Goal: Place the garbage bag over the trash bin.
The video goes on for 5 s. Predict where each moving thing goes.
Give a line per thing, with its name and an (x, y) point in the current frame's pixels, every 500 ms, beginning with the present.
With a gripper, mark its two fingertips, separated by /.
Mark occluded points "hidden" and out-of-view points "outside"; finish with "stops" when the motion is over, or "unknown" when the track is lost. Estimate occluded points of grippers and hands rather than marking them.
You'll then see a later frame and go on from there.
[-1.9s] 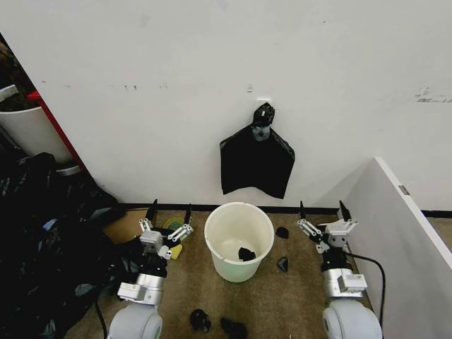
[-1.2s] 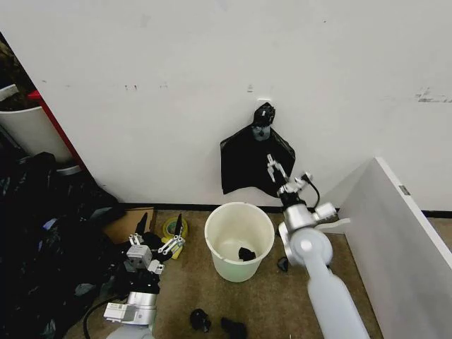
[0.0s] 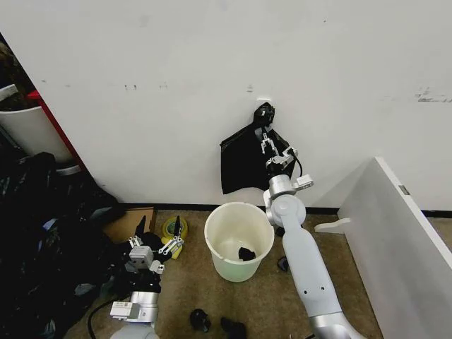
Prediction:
black garbage bag: (258, 157) (250, 164) (243, 172) (246, 175) (249, 177) (249, 178) (249, 178) (249, 178) stops
robot's left gripper: (146, 219)/(178, 218) (147, 214)/(178, 214) (146, 209)/(177, 209) (145, 206)/(176, 205) (145, 206)/(176, 205) (146, 209)/(177, 208) (145, 210)/(176, 209) (145, 208)/(175, 207) (160, 192)/(189, 198) (208, 178)/(225, 201) (224, 169)/(238, 188)
robot's right gripper: (266, 132)/(264, 129) (255, 165)/(255, 165) (241, 213)/(241, 213) (233, 241)/(233, 241) (246, 225)/(243, 227) (275, 214)/(258, 216) (275, 192)/(252, 198) (273, 195)/(264, 197) (267, 188)/(267, 188) (251, 183)/(251, 183) (254, 182)/(254, 182)

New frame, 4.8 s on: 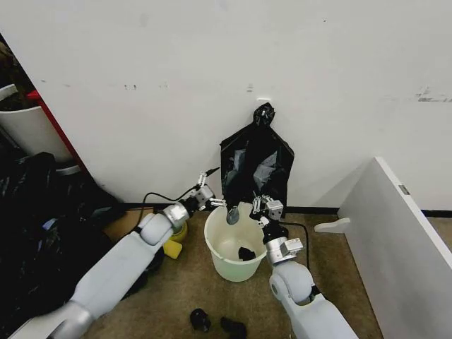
black garbage bag: (254, 177) (249, 175) (243, 174) (240, 174) (245, 179) (245, 190) (241, 209) (241, 222) (237, 230) (233, 238) (231, 242)
robot's left gripper: (217, 170)/(233, 191) (226, 169)/(236, 182) (223, 176)/(225, 178) (195, 179)/(195, 179) (206, 174)/(206, 174) (215, 178)/(215, 178) (218, 194)/(218, 194) (216, 212)/(216, 212) (195, 225)/(195, 225) (190, 245)/(190, 245) (190, 245)/(190, 245)
robot's right gripper: (253, 183)/(253, 183) (254, 182)/(253, 182) (256, 181)/(256, 181) (257, 215)/(257, 215) (260, 200)/(260, 200) (253, 196)/(252, 196) (249, 198)/(249, 198) (247, 222)/(247, 222) (258, 251)/(257, 251) (265, 266)/(265, 266) (272, 264)/(272, 264)

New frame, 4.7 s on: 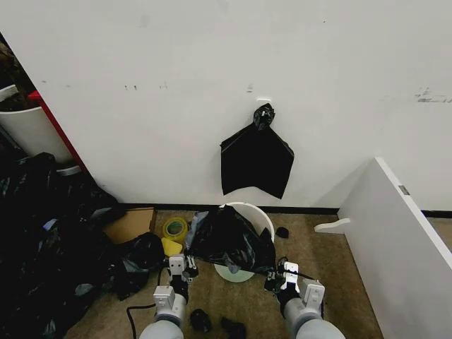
black garbage bag: (232, 242) (231, 242) (230, 243) (231, 244) (233, 244) (236, 245) (237, 246) (237, 246) (237, 246) (236, 249) (232, 254)
robot's left gripper: (190, 245)/(190, 245) (191, 244)/(191, 244) (189, 246)/(189, 246) (186, 242)/(192, 242) (178, 243)/(198, 241) (174, 249)/(201, 246) (180, 248)/(207, 250) (175, 238)/(205, 240) (156, 233)/(186, 225) (144, 230)/(174, 221) (143, 230)/(173, 221)
robot's right gripper: (267, 266)/(267, 266) (274, 261)/(274, 261) (275, 262)/(275, 262) (284, 268)/(276, 267) (304, 277)/(280, 273) (314, 260)/(284, 253) (315, 226)/(287, 221) (316, 210)/(291, 208) (277, 198)/(260, 206) (263, 206)/(249, 214) (259, 211)/(254, 214)

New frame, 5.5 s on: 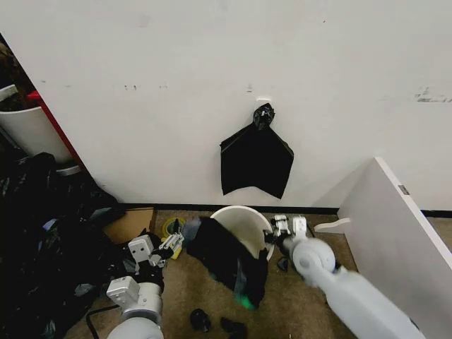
black garbage bag: (227, 260) (237, 250) (230, 253) (230, 258) (230, 258) (230, 257) (231, 256) (232, 256) (234, 256) stops
white plastic trash bin: (239, 244) (256, 242) (249, 249) stops
robot's left gripper: (147, 231)/(176, 221) (154, 230)/(183, 221) (154, 228)/(182, 219) (154, 230)/(183, 222) (160, 243)/(187, 236) (161, 247)/(188, 239) (164, 249)/(191, 241) (179, 253)/(205, 246) (199, 252)/(223, 246) (205, 248)/(228, 242) (217, 251)/(239, 249)
robot's right gripper: (264, 231)/(264, 231) (287, 241)/(287, 241) (280, 250)/(279, 250) (291, 245)/(279, 238) (253, 230)/(226, 235) (252, 235)/(231, 241) (244, 241)/(239, 242) (252, 240)/(252, 240) (249, 244)/(249, 244) (252, 237)/(252, 237) (252, 240)/(252, 240)

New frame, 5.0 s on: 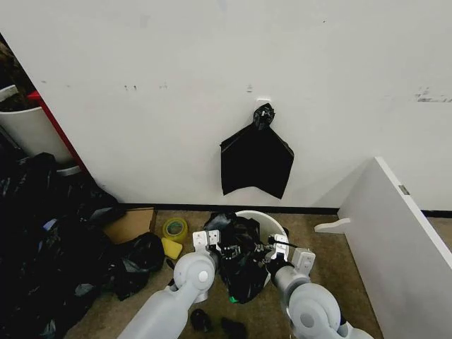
black garbage bag: (236, 256) (235, 255) (233, 244) (236, 232) (231, 222) (223, 212) (216, 202) (216, 200) (218, 201) (215, 200) (216, 193)
white plastic trash bin: (249, 251) (247, 251) (240, 255) (229, 250) (222, 238) (217, 224) (211, 211) (211, 209) (212, 210) (210, 204) (210, 195)
robot's left gripper: (217, 251)/(239, 249) (219, 254)/(229, 253) (209, 249)/(209, 249) (199, 241)/(200, 241) (183, 210)/(183, 210) (180, 200)/(180, 199) (176, 200)/(176, 200) (179, 204)/(179, 203) (180, 203)/(180, 203) (179, 200)/(179, 200) (179, 194)/(180, 193)
robot's right gripper: (252, 240)/(252, 240) (254, 239)/(254, 239) (265, 221)/(265, 221) (287, 213)/(287, 213) (277, 221)/(277, 221) (266, 221)/(258, 224) (276, 199)/(255, 209) (262, 202)/(246, 211) (256, 209)/(253, 211) (250, 220)/(250, 220) (247, 267)/(247, 267)

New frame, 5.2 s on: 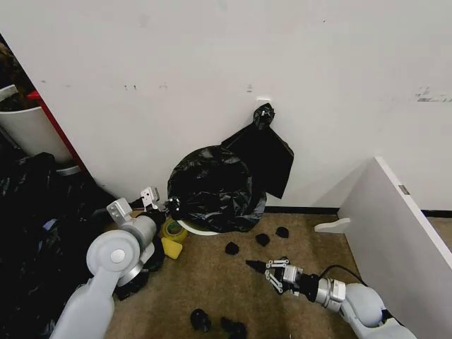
black garbage bag: (216, 190) (219, 198) (223, 201) (232, 204) (234, 204) (234, 204) (242, 218) (248, 216) (234, 205) (230, 205) (235, 211)
white plastic trash bin: (210, 191) (215, 199) (219, 202) (228, 204) (231, 204) (232, 203) (239, 208) (250, 214) (236, 203) (230, 204) (235, 210)
robot's left gripper: (181, 195)/(181, 195) (184, 200)/(184, 200) (186, 202)/(187, 202) (198, 204)/(198, 204) (199, 202)/(199, 201) (199, 201)/(199, 201) (206, 201)/(207, 201) (219, 210)/(219, 210) (203, 207)/(204, 207) (200, 206)/(200, 205) (204, 211)/(205, 211)
robot's right gripper: (248, 264)/(248, 265) (281, 225)/(274, 234) (309, 199)/(285, 213) (275, 207)/(254, 237) (258, 228)/(250, 248) (254, 241)/(253, 243) (238, 275)/(238, 275) (247, 264)/(247, 264) (261, 254)/(259, 259) (300, 194)/(283, 208) (268, 204)/(247, 210)

